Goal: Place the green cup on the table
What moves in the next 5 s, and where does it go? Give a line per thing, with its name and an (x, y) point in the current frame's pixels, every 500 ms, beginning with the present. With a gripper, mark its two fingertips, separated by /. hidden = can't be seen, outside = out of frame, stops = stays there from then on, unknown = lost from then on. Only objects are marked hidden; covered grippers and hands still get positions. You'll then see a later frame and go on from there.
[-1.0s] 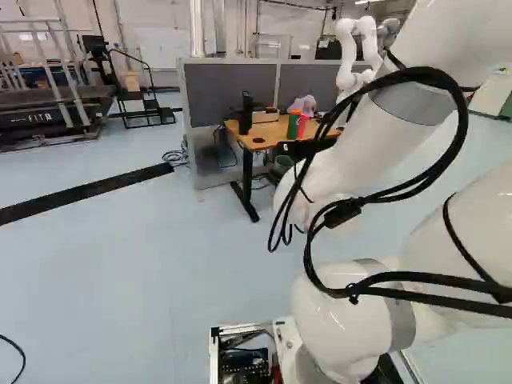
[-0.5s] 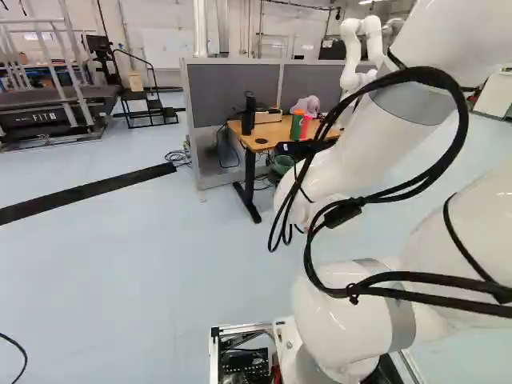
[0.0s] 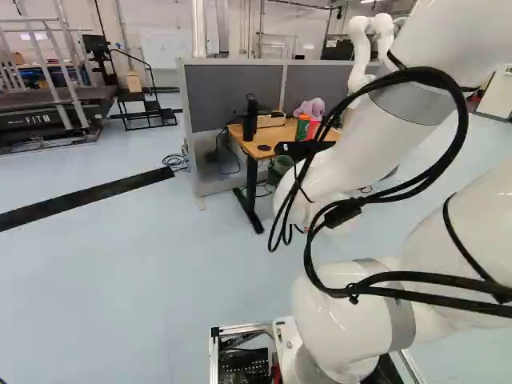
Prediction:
green cup: (284, 170) (284, 170) (284, 165) (283, 159) (283, 147) hidden hidden hidden hidden hidden hidden
black robot gripper: (273, 171)/(296, 170) (273, 171)/(296, 170) (272, 166)/(295, 164) (272, 160)/(295, 159) (272, 148)/(293, 147) (270, 140)/(290, 139) (268, 136)/(286, 135) (267, 137)/(285, 136) (267, 140)/(285, 139) (267, 143)/(284, 142) (267, 147)/(284, 145)

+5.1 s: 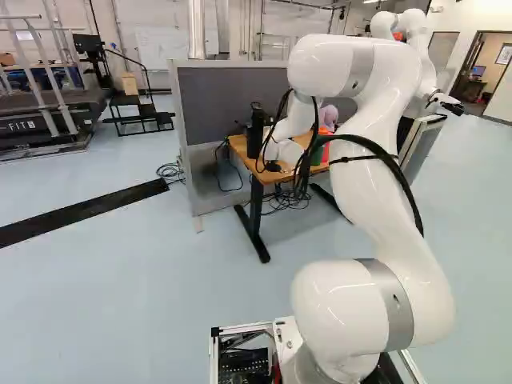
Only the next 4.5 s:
black robot gripper: (267, 147)/(284, 146) (263, 147)/(288, 145) (263, 145)/(289, 143) (262, 146)/(290, 144) (262, 146)/(290, 145) (262, 147)/(291, 145) (262, 149)/(292, 147) (262, 155)/(294, 153) (263, 165)/(298, 163) (263, 172)/(301, 170)

